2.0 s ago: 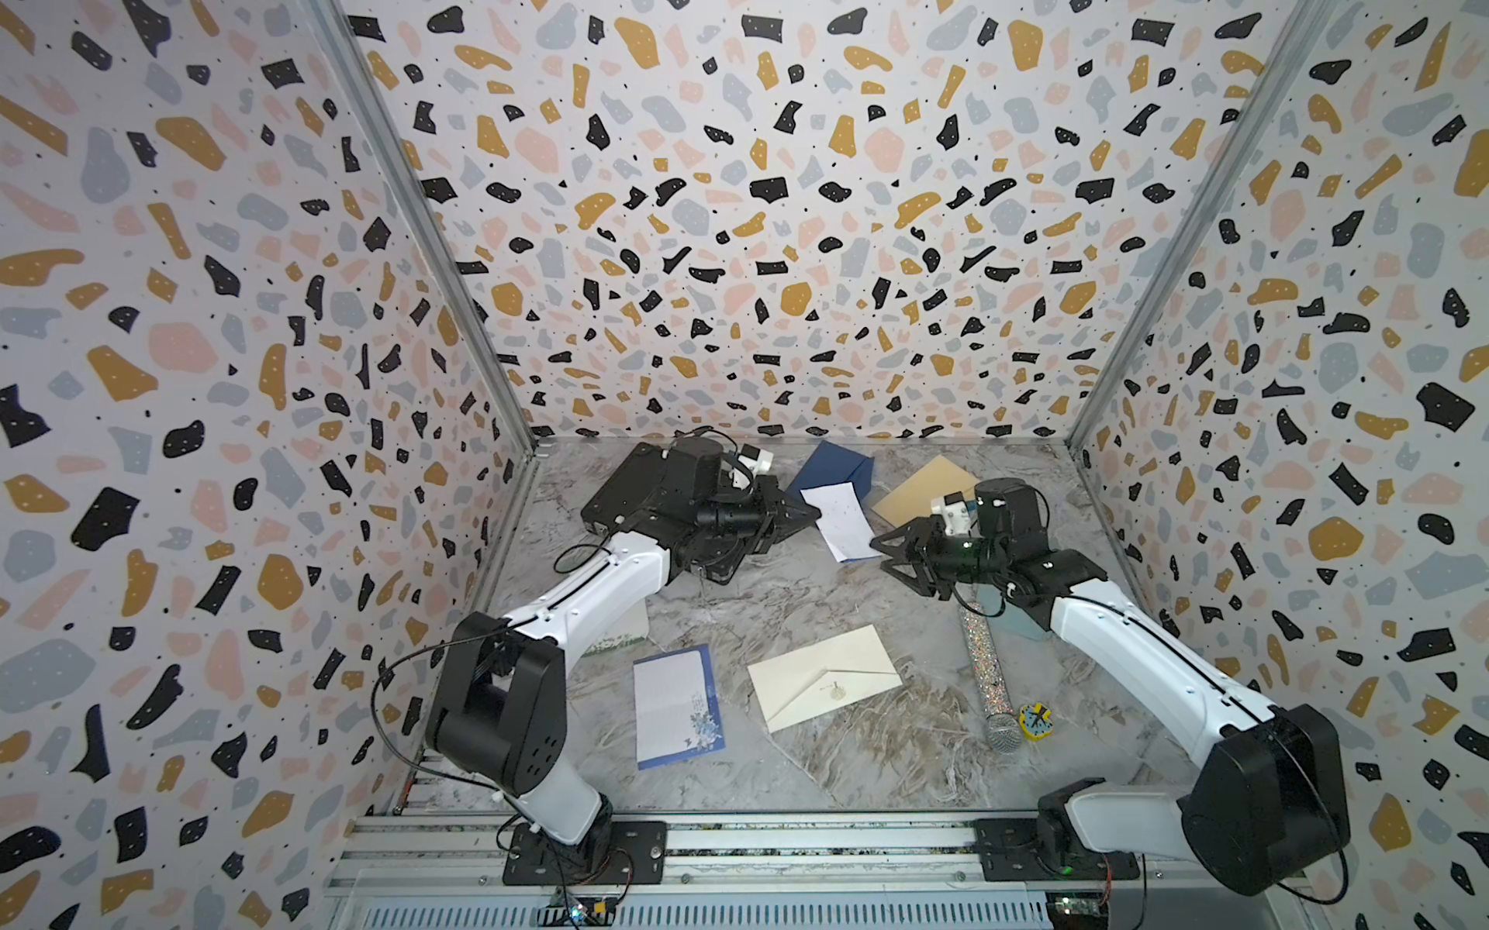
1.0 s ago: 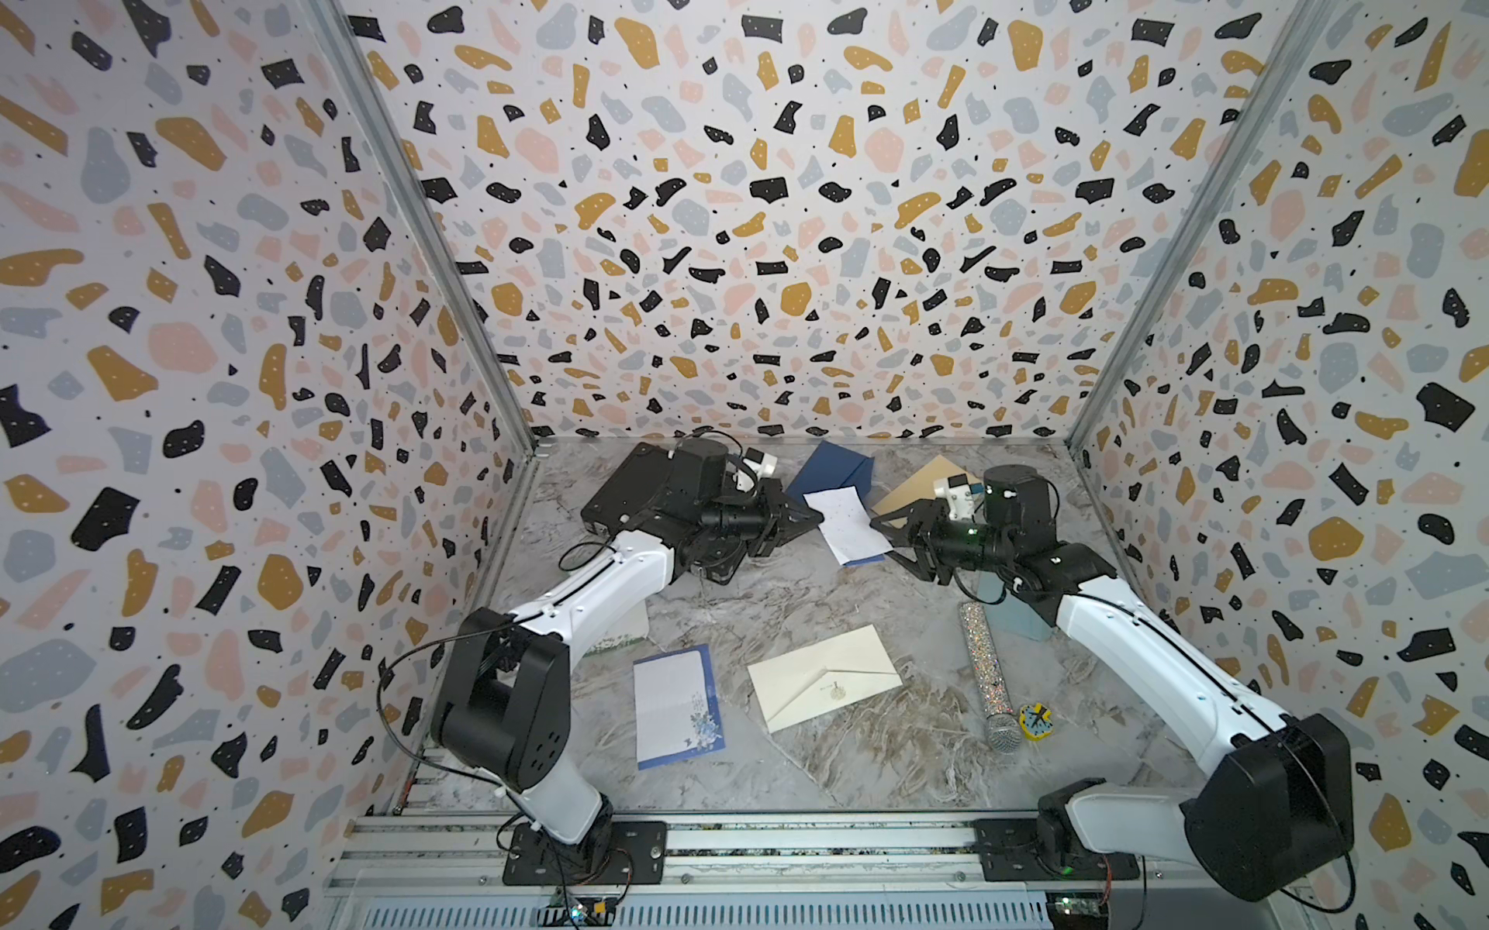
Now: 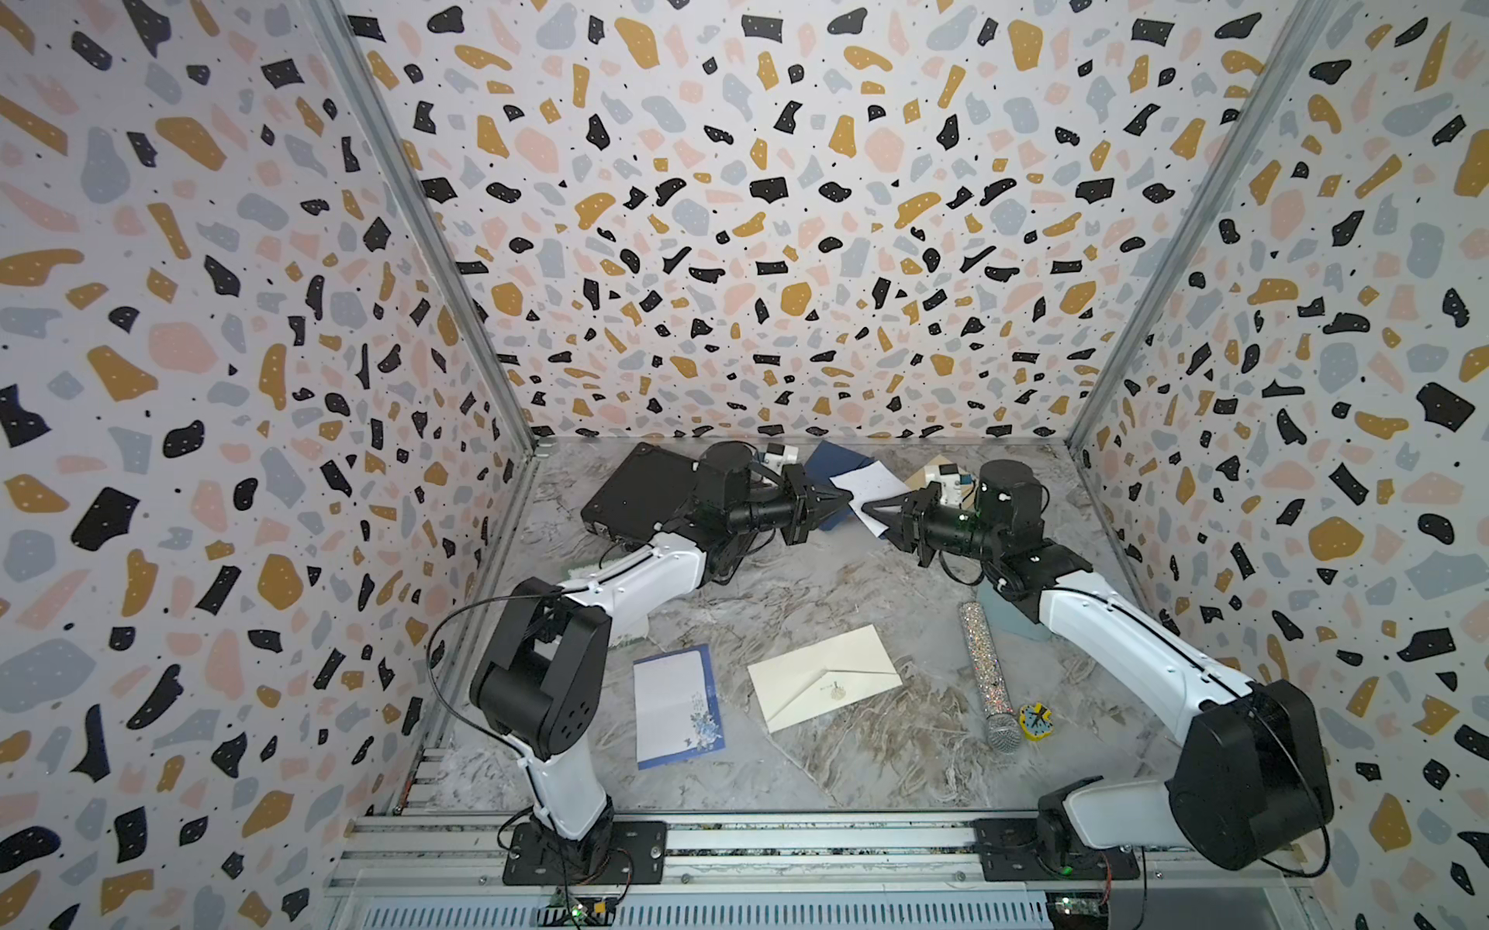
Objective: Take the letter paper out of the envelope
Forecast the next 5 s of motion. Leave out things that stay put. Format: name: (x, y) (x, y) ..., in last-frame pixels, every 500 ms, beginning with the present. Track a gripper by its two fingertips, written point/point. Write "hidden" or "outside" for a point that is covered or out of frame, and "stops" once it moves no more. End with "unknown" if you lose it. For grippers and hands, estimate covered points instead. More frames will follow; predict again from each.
white letter paper with blue border: (875, 495) (891, 498) (859, 525) (860, 522) (846, 533) (828, 543) (819, 523) (791, 560) stops
left gripper: (852, 493)/(852, 498) (840, 481)/(833, 511) (812, 498)/(805, 539) (809, 496)/(800, 544) (803, 506)/(803, 545) (813, 524)/(813, 529) (795, 504)/(795, 509) (779, 527)/(779, 534) (777, 544)/(776, 554) stops
right gripper: (863, 505)/(884, 535) (879, 511)/(884, 518) (870, 549)/(877, 553) (877, 542)/(884, 547) (870, 549)/(877, 555) (855, 557)/(860, 567) (876, 541)/(859, 564) (893, 571)/(901, 590) (889, 589)/(904, 615) (891, 599)/(908, 625) (893, 605)/(909, 630)

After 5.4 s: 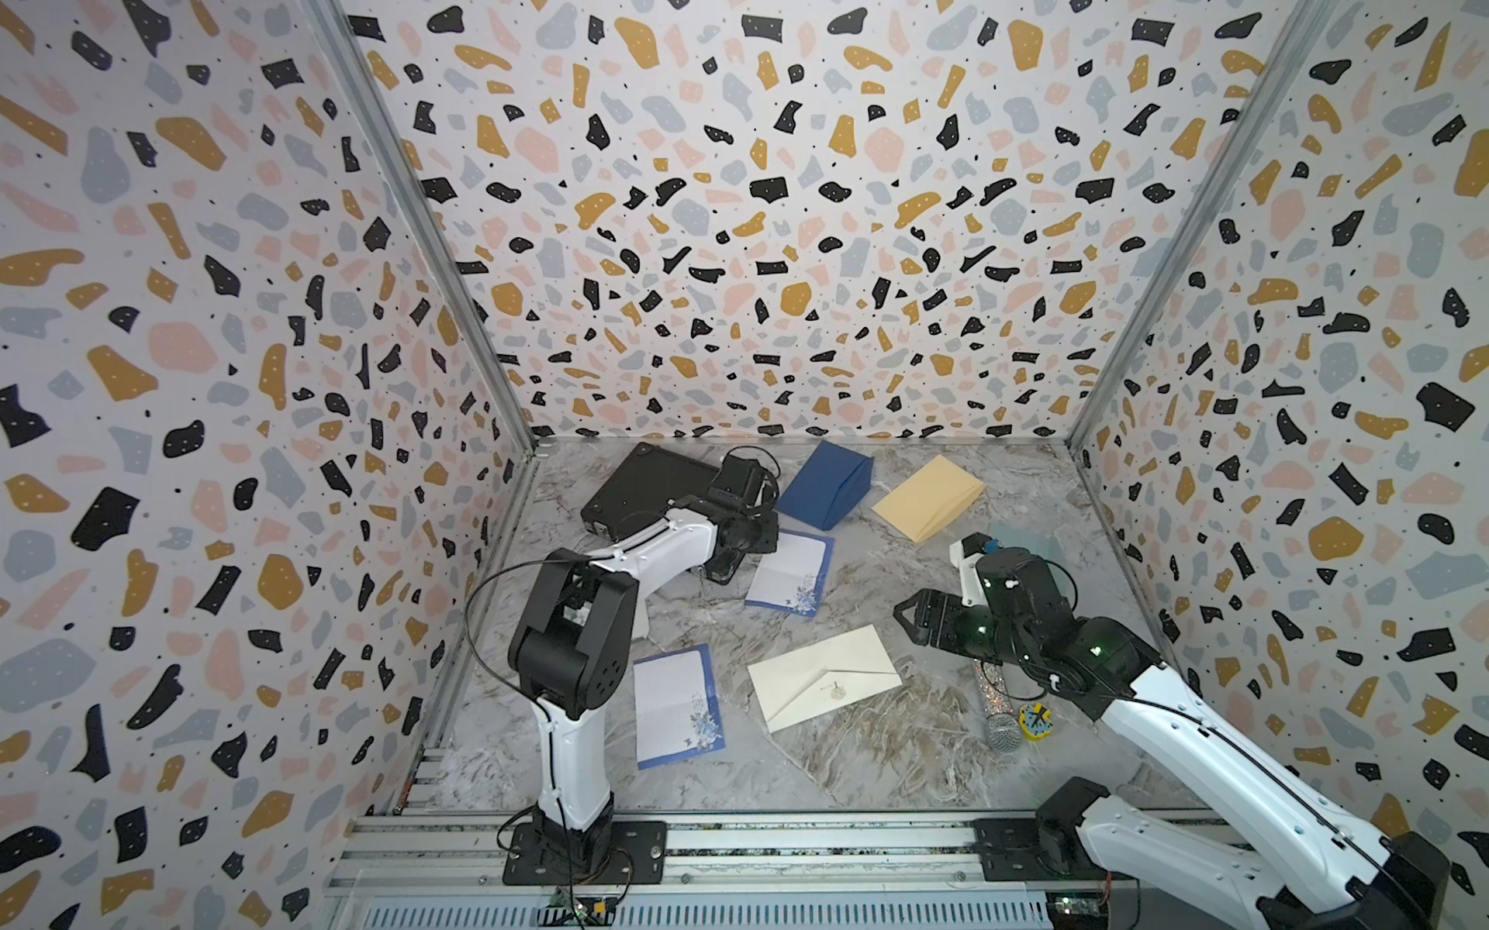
cream envelope: (824, 677) (824, 677) (824, 677) (824, 677) (824, 677) (824, 677) (838, 682) (847, 686) (848, 687) (849, 688) (853, 677)
left gripper: (775, 537)/(765, 551) (775, 578)/(773, 594) (767, 618)/(767, 636) (722, 652)/(704, 681) (686, 670)/(669, 707) (691, 671)/(672, 707) (717, 658)/(694, 688) (729, 646)/(705, 674) (735, 637)/(709, 665) (740, 629)/(713, 656) (744, 624)/(718, 651)
right gripper: (893, 609)/(910, 635) (878, 627)/(897, 649) (862, 651)/(882, 666) (846, 688)/(864, 692) (838, 697)/(857, 697) (830, 696)/(847, 694) (838, 690)/(855, 688) (851, 695)/(867, 693) (859, 707)/(874, 706) (866, 716)/(879, 715) (871, 699)/(885, 701)

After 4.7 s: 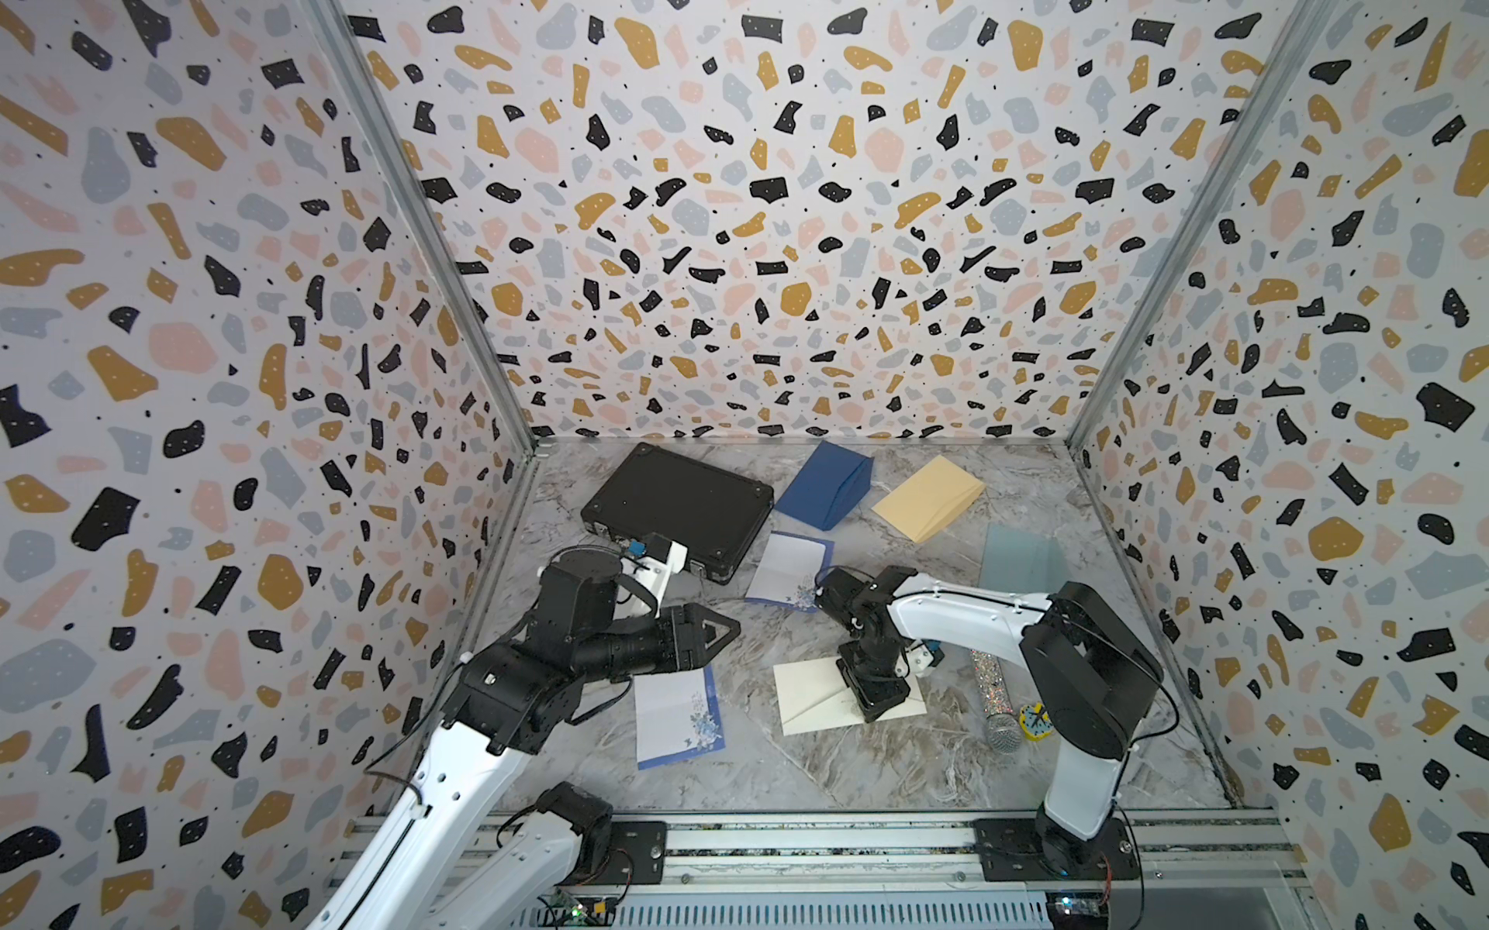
cream envelope: (849, 688) (856, 670) (889, 644) (881, 543) (840, 522) (839, 502) (838, 481) (851, 475) stops
left gripper: (740, 625)/(714, 653) (747, 623)/(721, 649) (786, 593)/(763, 616) (819, 535)/(797, 559) (815, 503)/(786, 536) (819, 485)/(789, 514) (824, 467)/(791, 493) (831, 462)/(799, 485) stops
right gripper: (866, 716)/(879, 714) (875, 688)/(889, 693) (933, 635)/(945, 644) (914, 524)/(917, 531) (882, 497)/(884, 505) stops

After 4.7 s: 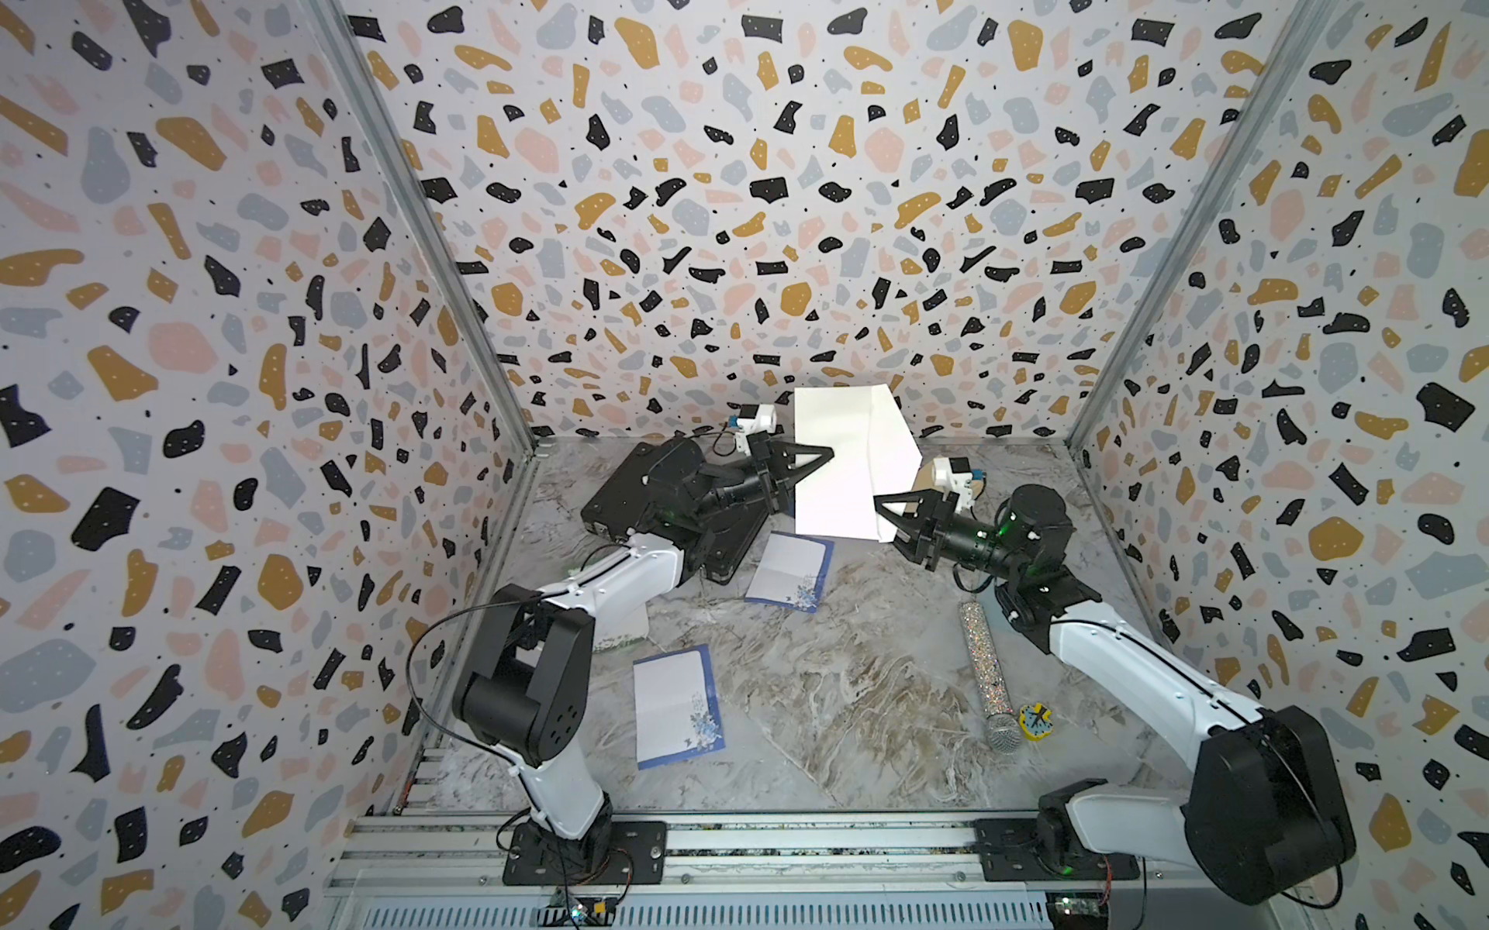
cream envelope: (854, 465) (856, 467) (862, 487) (913, 501) (892, 518) (878, 518) (872, 523) (870, 520) (863, 516) (855, 519) (853, 522)
left gripper: (833, 451)/(800, 477) (835, 456)/(805, 479) (839, 467)/(810, 488) (831, 465)/(826, 486) (876, 470)/(869, 482) (875, 478)/(869, 488) (868, 485)/(865, 493) (861, 493)/(858, 499) (852, 498)/(849, 503) (844, 499)/(841, 506) (840, 505)/(838, 512)
right gripper: (875, 498)/(882, 511) (877, 486)/(884, 507) (878, 499)/(885, 515) (920, 515)/(925, 529) (897, 534)/(904, 546) (885, 534)/(892, 546) (879, 538)/(886, 549) (879, 542)/(885, 552) (874, 547)/(879, 555) (865, 551)/(872, 558) (861, 551)/(868, 558)

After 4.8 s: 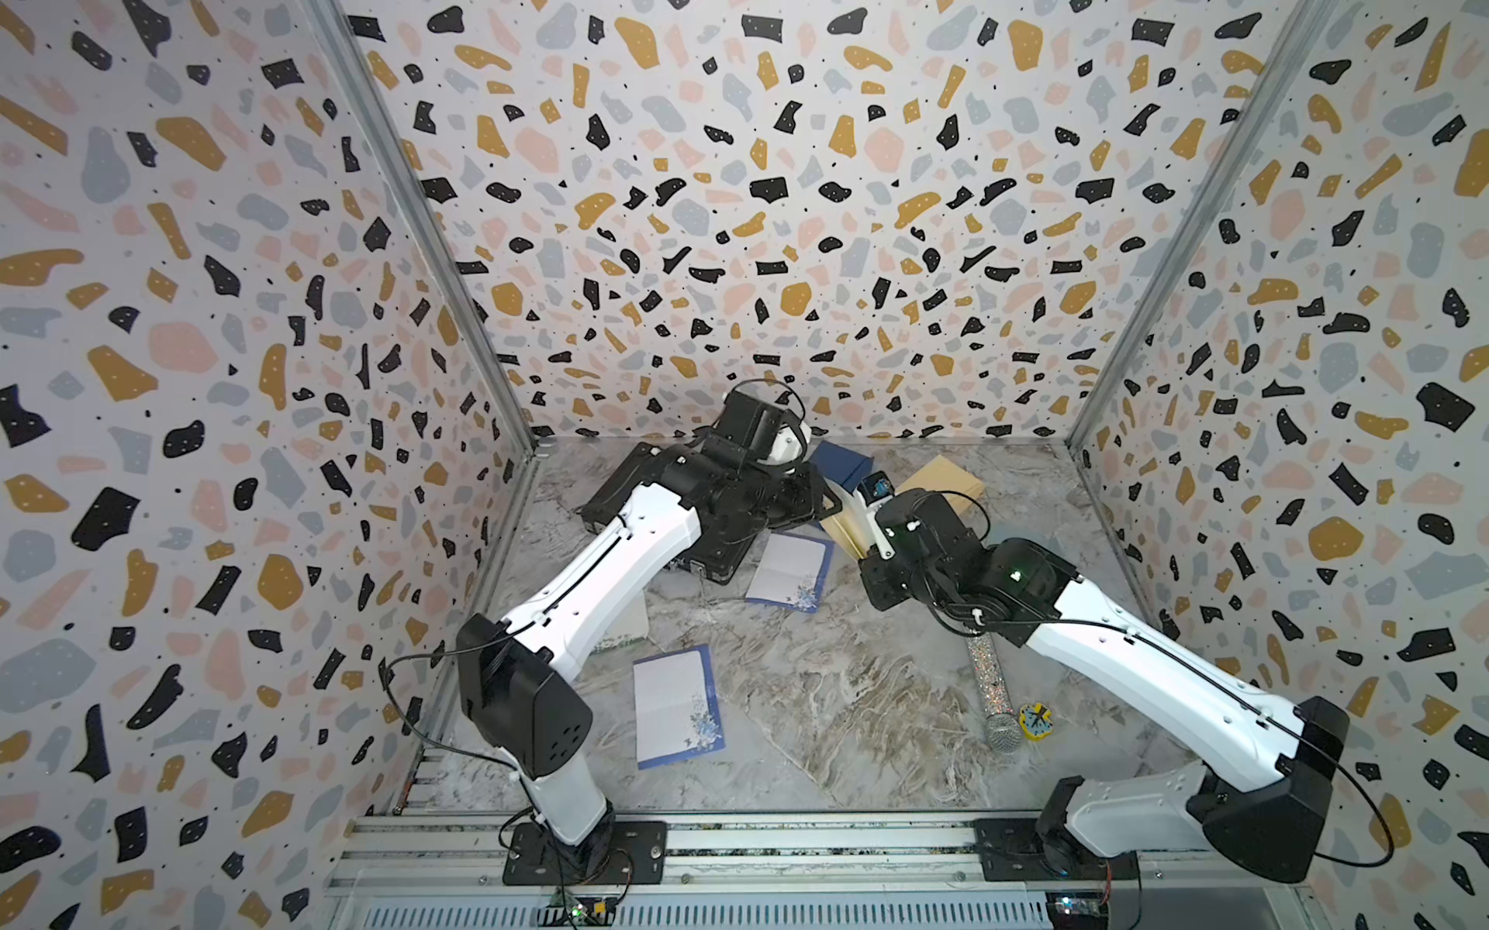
cream envelope: (854, 521) (851, 524) (849, 528) (868, 554) (887, 581) (906, 601) (923, 596) (932, 603) (888, 604) (863, 611) (863, 611)
folded cream letter paper: (847, 525) (844, 528) (842, 530) (842, 549) (842, 568) (842, 586) (838, 598) (839, 605) (842, 607) (842, 607) (863, 570)
left gripper: (842, 502)/(840, 509) (838, 510)/(835, 516) (833, 518)/(831, 523) (826, 530)/(825, 535) (820, 542)/(819, 546) (814, 554)/(814, 558) (810, 567)/(810, 572) (811, 573)/(811, 578) (814, 574)/(814, 579) (814, 574)/(814, 579) (833, 542)/(833, 546)
right gripper: (863, 551)/(870, 558) (857, 552)/(864, 559) (852, 553)/(859, 560) (875, 571)/(881, 578) (898, 588)/(903, 595) (920, 602)/(924, 608) (935, 598)/(939, 605) (941, 605)/(946, 612) (914, 603)/(919, 610) (924, 588)/(933, 600) (903, 565)/(921, 595)

